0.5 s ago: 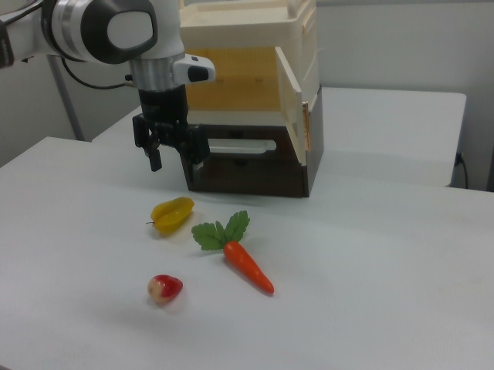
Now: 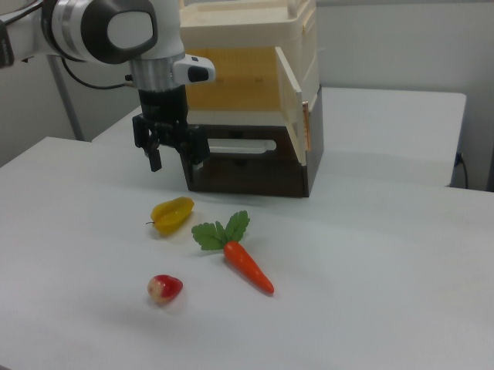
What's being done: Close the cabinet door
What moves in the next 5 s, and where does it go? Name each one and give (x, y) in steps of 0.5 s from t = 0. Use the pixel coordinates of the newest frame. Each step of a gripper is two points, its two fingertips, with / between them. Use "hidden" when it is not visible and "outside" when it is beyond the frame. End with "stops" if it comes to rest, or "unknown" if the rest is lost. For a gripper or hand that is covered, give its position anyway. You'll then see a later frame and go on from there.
cream cabinet door: (291, 103) (291, 103) (291, 103) (291, 103) (291, 103) (291, 103) (291, 103) (291, 103) (291, 103) (282, 101) (254, 98)
gripper: (195, 181)/(159, 171) (193, 181)/(158, 170) (192, 180)/(155, 169) (188, 182)/(161, 174) (176, 182)/(175, 181) (183, 179)/(183, 179) (216, 177)/(215, 177) (259, 162)/(258, 162) (307, 145)/(307, 145) (334, 140)/(334, 140) (316, 127)/(316, 127)

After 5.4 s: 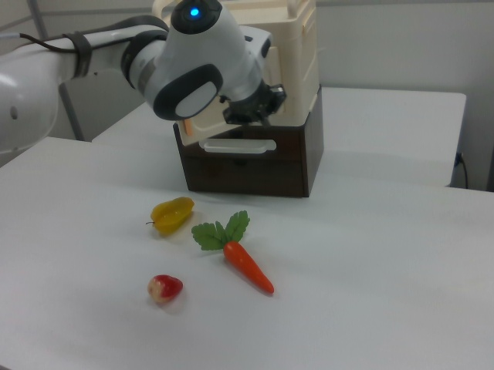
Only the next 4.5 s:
cream cabinet door: (231, 95) (230, 91) (229, 87) (229, 83) stops
gripper: (269, 124)/(268, 124) (214, 108)/(213, 109) (202, 100)/(201, 100) (205, 88)/(204, 88) (206, 87)/(204, 87) (210, 92)/(209, 92) (216, 127)/(215, 126) (185, 168)/(183, 168) (176, 188)/(152, 180) (183, 194)/(148, 181)

